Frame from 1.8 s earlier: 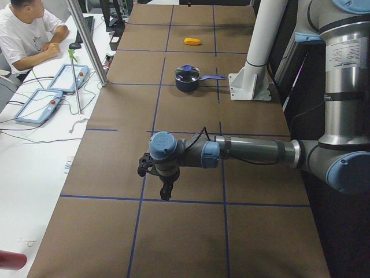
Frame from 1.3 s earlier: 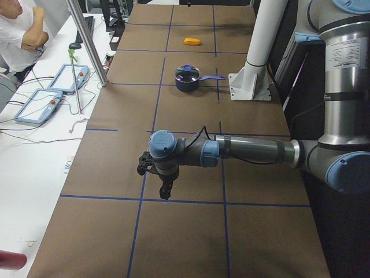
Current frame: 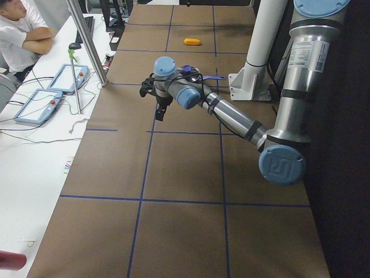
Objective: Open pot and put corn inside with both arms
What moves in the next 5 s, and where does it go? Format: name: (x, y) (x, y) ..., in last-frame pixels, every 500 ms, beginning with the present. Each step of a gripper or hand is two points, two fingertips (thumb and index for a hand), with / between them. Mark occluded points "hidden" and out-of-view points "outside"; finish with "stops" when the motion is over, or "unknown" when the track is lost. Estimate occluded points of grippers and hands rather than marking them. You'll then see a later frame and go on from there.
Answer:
glass lid with blue knob: (187, 73) (187, 73) (187, 73) (187, 73) (187, 73) (187, 73) (188, 71) (188, 74) (186, 85) (185, 104) (185, 113)
left gripper: (159, 121)/(160, 118) (173, 92)/(174, 89) (183, 72)/(183, 69) (185, 70)/(185, 67) (187, 71)/(187, 68) (189, 71)/(189, 68) (190, 69)/(190, 67) (190, 72)/(190, 69) (187, 84)/(187, 81) (186, 104)/(187, 100) (181, 115)/(182, 111)
human hand on the left: (50, 30)/(54, 34) (50, 30)/(53, 34) (50, 31)/(53, 34) (50, 32)/(53, 36) (50, 36)/(53, 39) (51, 38)/(55, 43) (54, 39)/(58, 44) stops

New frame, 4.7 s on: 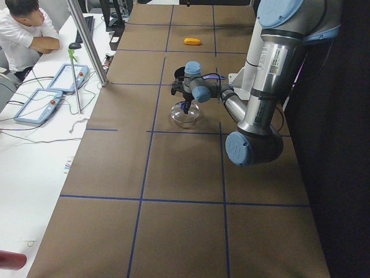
yellow corn cob: (193, 42) (193, 42) (193, 42) (193, 42) (193, 42) (193, 42) (193, 42) (193, 42) (193, 42) (190, 50) (187, 58)
left gripper: (186, 114)/(187, 109) (177, 117)/(178, 113) (168, 121)/(169, 117) (160, 124)/(161, 121) (163, 163)/(164, 160) (166, 205)/(168, 201) (166, 204)/(167, 200) (165, 202)/(166, 199) (164, 201)/(166, 198) (163, 200)/(165, 196) (163, 198)/(164, 195)
right gripper: (188, 7)/(188, 5) (187, 7)/(187, 5) (186, 7)/(186, 5) (184, 6)/(184, 5) (183, 12)/(183, 10) (181, 18)/(181, 16) (185, 33)/(185, 31) (189, 41)/(189, 39) (193, 44)/(193, 41) (190, 52)/(191, 49) (187, 60)/(188, 57)

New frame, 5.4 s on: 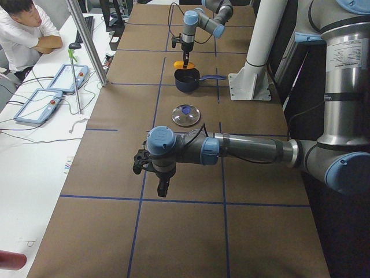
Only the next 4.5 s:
yellow corn cob: (184, 65) (187, 70) (188, 74) (188, 77) (187, 79) stops
left gripper: (162, 197)/(163, 193) (162, 197)/(163, 193) (162, 198)/(164, 194) (164, 202)/(165, 198) (166, 206)/(167, 203) (167, 209)/(169, 205) (169, 210)/(170, 206) stops
right gripper: (185, 68)/(186, 64) (188, 73)/(188, 69) (187, 68)/(187, 65) (177, 45)/(178, 42) (168, 23)/(168, 20) outside outside outside outside outside
human hand on the left: (58, 38)/(62, 42) (60, 35)/(65, 40) (59, 31)/(64, 36) (50, 25)/(55, 30) (42, 18)/(46, 24) (37, 23)/(42, 28) (36, 38)/(41, 42) (35, 52)/(41, 55) (41, 46)/(46, 51) (47, 36)/(52, 42)
human hand on the right: outside outside outside outside (44, 34)/(49, 37) (38, 34)/(41, 38) (27, 35)/(25, 39) (15, 36)/(9, 40) (24, 43)/(18, 48) (38, 51)/(34, 58)

